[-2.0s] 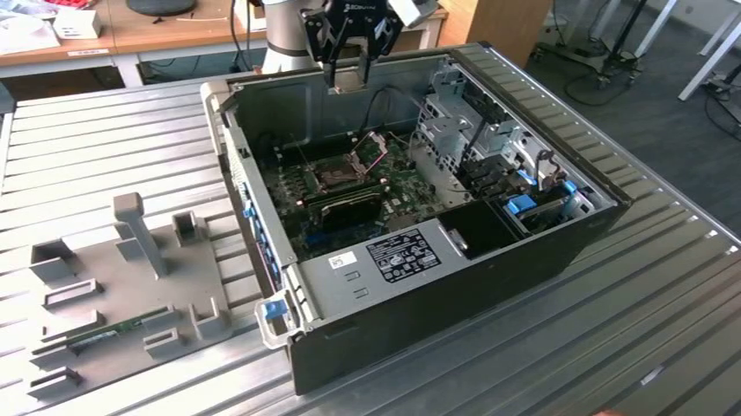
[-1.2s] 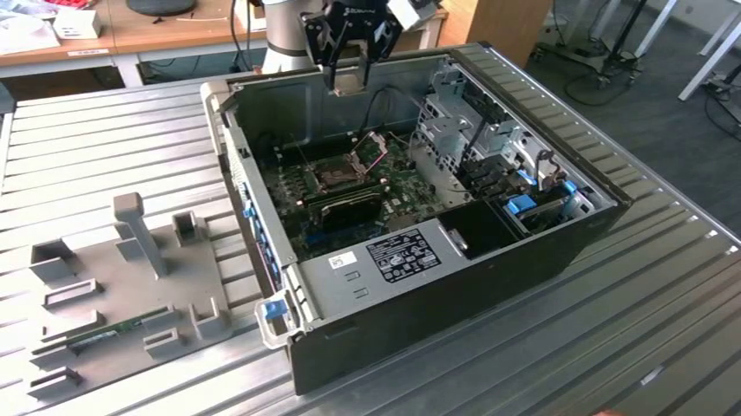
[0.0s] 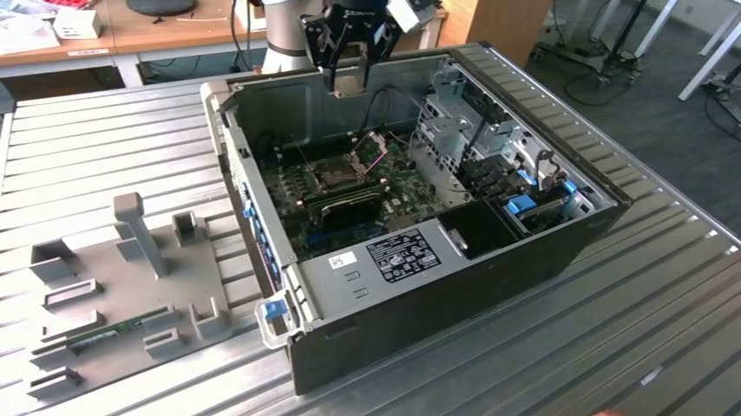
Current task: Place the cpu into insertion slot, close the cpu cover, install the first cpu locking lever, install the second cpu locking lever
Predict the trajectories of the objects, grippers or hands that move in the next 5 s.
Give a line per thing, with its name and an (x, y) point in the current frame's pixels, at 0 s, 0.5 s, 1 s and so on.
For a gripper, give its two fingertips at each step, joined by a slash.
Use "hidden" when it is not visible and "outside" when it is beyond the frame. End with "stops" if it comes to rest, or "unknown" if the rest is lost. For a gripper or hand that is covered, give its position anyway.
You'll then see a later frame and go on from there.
silver CPU chip: (347, 86) (347, 90) (346, 95) (345, 99) (344, 100) (342, 102) (340, 106) stops
gripper: (359, 85)/(331, 90) (358, 87)/(331, 92) (357, 93)/(330, 97) (356, 97)/(330, 102) (356, 98)/(329, 102) (353, 101)/(326, 106) stops

